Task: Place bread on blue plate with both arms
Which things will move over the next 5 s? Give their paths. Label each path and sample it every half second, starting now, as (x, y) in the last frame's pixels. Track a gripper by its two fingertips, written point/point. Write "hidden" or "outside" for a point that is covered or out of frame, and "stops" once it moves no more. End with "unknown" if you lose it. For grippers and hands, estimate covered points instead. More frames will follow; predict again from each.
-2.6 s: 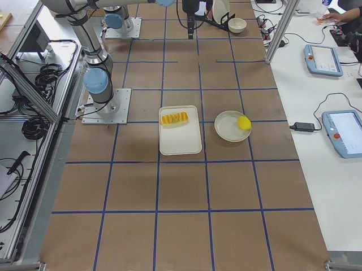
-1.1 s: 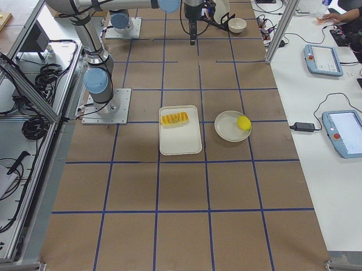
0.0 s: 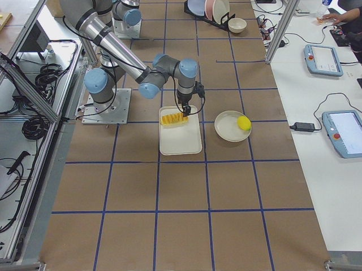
yellow ridged bread: (174, 119) (174, 119) (174, 119) (174, 119) (176, 115) (174, 99) (173, 80) (175, 62) (178, 44) (181, 31) (184, 32)
left gripper: (187, 116)/(186, 112) (183, 118)/(182, 113) (180, 120)/(179, 115) (176, 122)/(176, 117) (177, 118)/(177, 113) (175, 101)/(174, 97) (173, 82)/(172, 78) (176, 64)/(175, 61) (178, 46)/(178, 43) (181, 32)/(181, 30) (185, 33)/(185, 30)

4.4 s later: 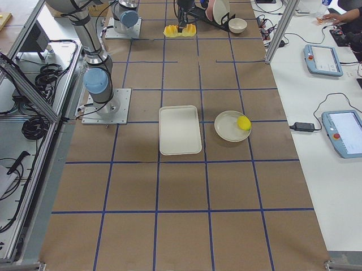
yellow ridged bread: (180, 30) (183, 31) (187, 32) (190, 33) (196, 36) (202, 39) (207, 43) (209, 47) (209, 52) (208, 55) (207, 55)
blue plate: hidden hidden hidden (203, 45) (203, 48) (203, 52) (203, 57) stops
left gripper: (180, 32)/(180, 29) (184, 33)/(184, 30) (187, 34)/(187, 31) (191, 34)/(191, 32) (196, 37)/(196, 35) (202, 41)/(202, 38) (207, 44)/(207, 41) (209, 48)/(209, 45) (209, 53)/(209, 50) (209, 56)/(209, 53) (210, 57)/(210, 53)

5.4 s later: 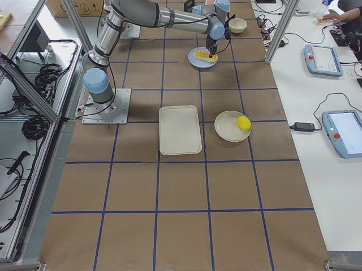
left gripper: (211, 58)/(210, 53) (219, 52)/(218, 48) (226, 47)/(226, 43) (217, 43)/(216, 39) (202, 41)/(202, 38) (190, 40)/(190, 37) (191, 40)/(191, 36) (192, 40)/(192, 36) (193, 39)/(193, 35) stops

